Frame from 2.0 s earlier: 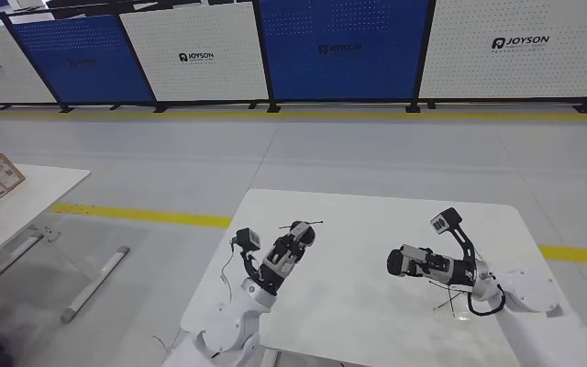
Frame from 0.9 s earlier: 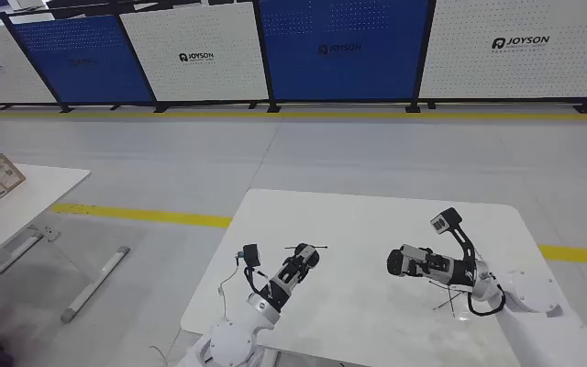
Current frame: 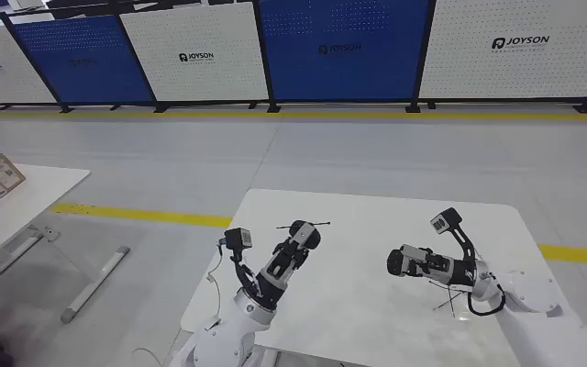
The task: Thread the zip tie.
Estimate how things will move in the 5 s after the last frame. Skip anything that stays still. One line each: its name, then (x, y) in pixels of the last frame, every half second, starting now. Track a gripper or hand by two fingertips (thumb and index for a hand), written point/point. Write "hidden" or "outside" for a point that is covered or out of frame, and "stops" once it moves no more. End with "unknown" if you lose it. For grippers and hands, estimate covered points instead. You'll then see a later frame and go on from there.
black zip tie: (304, 225) (313, 243) (317, 256) (321, 256) stops
robot's left gripper: (313, 221)/(313, 221) (322, 236)/(322, 236) (324, 253)/(324, 253) (324, 253)/(324, 253) (334, 255)/(334, 255) stops
robot's right gripper: (402, 248)/(386, 261) (402, 248)/(386, 261) (402, 248)/(386, 261) (402, 248)/(386, 261) (402, 248)/(386, 261) (405, 264)/(411, 276) (403, 266)/(417, 279) (405, 282)/(439, 278) (408, 278)/(443, 276) (419, 276)/(466, 280) (419, 283)/(469, 285)

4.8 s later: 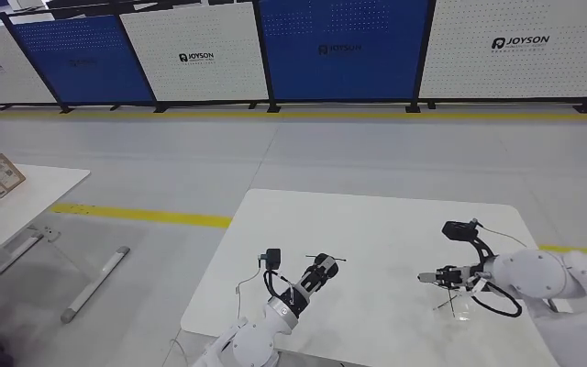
black zip tie: (450, 297) (450, 297) (450, 297) (450, 297) (450, 297) (450, 297) (450, 297) (449, 296) (453, 281) (453, 271) (452, 262)
robot's right gripper: (418, 277)/(465, 280) (418, 280)/(467, 282) (428, 287)/(470, 290) (435, 293)/(466, 297) (437, 297)/(462, 300) (439, 297)/(458, 299) (444, 298)/(450, 298) (446, 297)/(447, 297) (452, 284)/(453, 284) (453, 277)/(453, 277) (450, 254)/(451, 254)

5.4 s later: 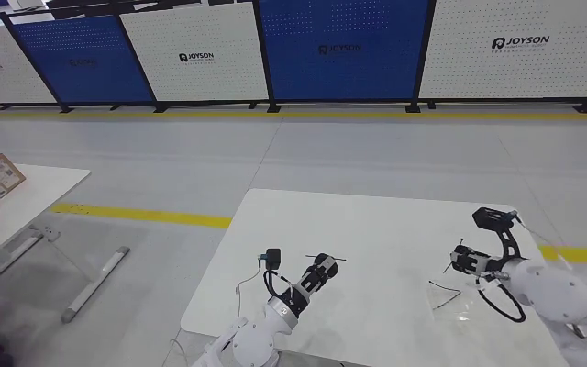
black zip tie: (326, 257) (346, 272) (352, 283) (353, 281) (355, 272) (355, 272) (355, 272) (354, 271) (355, 269) (360, 266) (361, 268)
black zip tie: (453, 256) (453, 256) (453, 248) (444, 243) (444, 245) (446, 254) (441, 259) (442, 264) (439, 265) (439, 265) (445, 267)
robot's left gripper: (334, 255)/(334, 255) (355, 272)/(356, 272) (362, 283)/(362, 283) (362, 283)/(362, 283) (364, 272)/(365, 272) (364, 272)/(365, 272) (364, 272)/(365, 272) (364, 272)/(365, 272) (369, 266)/(370, 266) stops
robot's right gripper: (451, 255)/(451, 256) (451, 255)/(451, 256) (448, 237)/(448, 237) (441, 240)/(441, 241) (441, 240)/(441, 241) (442, 249)/(442, 249) (435, 252)/(435, 252) (435, 261)/(435, 261) stops

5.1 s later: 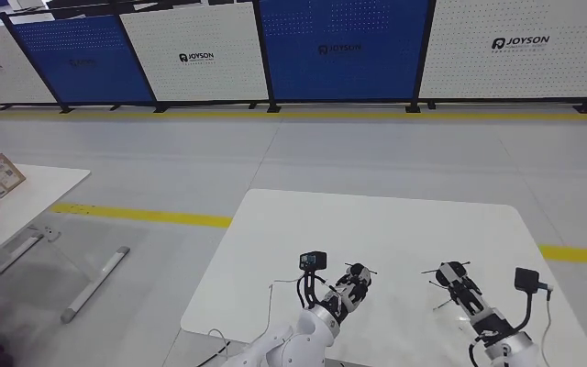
black zip tie: (446, 268) (442, 275) (433, 276) (421, 273) (417, 270) (408, 269) (402, 269) (401, 269) (401, 269) (400, 270) (405, 268)
robot's right gripper: (441, 264)/(441, 264) (427, 277)/(427, 277) (426, 272)/(426, 272) (418, 267)/(418, 267) (410, 264)/(410, 264) (405, 264)/(405, 264) (398, 264)/(399, 264) stops

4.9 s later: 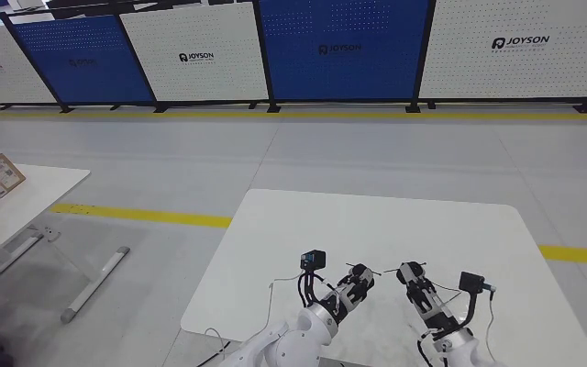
robot's right gripper: (401, 263)/(401, 263) (395, 264)/(395, 264) (398, 267)/(398, 267) (400, 265)/(400, 265) (395, 265)/(395, 265) (392, 267)/(392, 267) (396, 266)/(397, 266) (399, 266)/(399, 267) (400, 266)/(400, 266) (397, 266)/(397, 266) (390, 267)/(390, 267)

